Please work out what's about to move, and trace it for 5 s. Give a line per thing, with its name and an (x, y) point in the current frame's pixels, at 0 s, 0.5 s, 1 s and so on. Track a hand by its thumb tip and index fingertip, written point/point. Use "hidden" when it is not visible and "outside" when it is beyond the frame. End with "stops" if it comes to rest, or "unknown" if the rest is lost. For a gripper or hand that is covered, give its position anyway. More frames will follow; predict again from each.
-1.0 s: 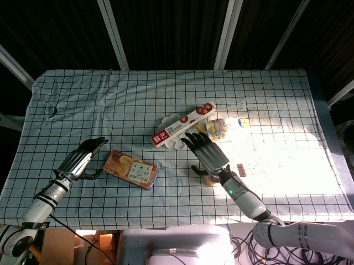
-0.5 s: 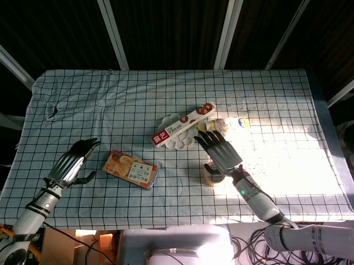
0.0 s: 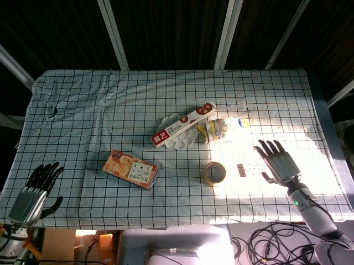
small red and white patterned box: (255, 168) (255, 168) (255, 168) (255, 168) (255, 168) (256, 167) (271, 153) stops
left robot hand: (61, 197)/(64, 168) (62, 210)/(64, 183) (61, 210)/(64, 183) (61, 211)/(63, 183) (61, 211)/(63, 183) (61, 211)/(63, 183) (61, 210)/(64, 183) (61, 210)/(64, 182) (60, 211)/(62, 183) stops
right robot hand: (263, 173)/(254, 146) (269, 176)/(263, 156) (262, 176)/(256, 157) (258, 177)/(252, 159) (258, 176)/(253, 158) (258, 173)/(253, 157) (273, 161)/(270, 144) (274, 165)/(270, 142) (266, 177)/(258, 153) (260, 179)/(252, 158) (258, 177)/(253, 159)

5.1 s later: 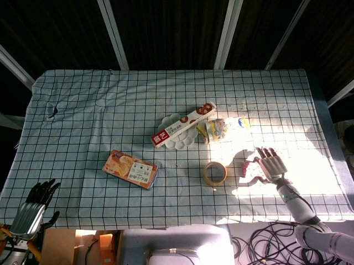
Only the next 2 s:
small red and white patterned box: (253, 168) (253, 168) (251, 175) (247, 190) (247, 190)
left robot hand: (58, 211)/(60, 183) (58, 211)/(59, 183) (58, 211)/(59, 183) (57, 212)/(59, 184) (52, 211)/(51, 182)
right robot hand: (258, 177)/(254, 160) (258, 175)/(254, 158) (256, 182)/(249, 165) (257, 197)/(248, 179) (267, 196)/(257, 170)

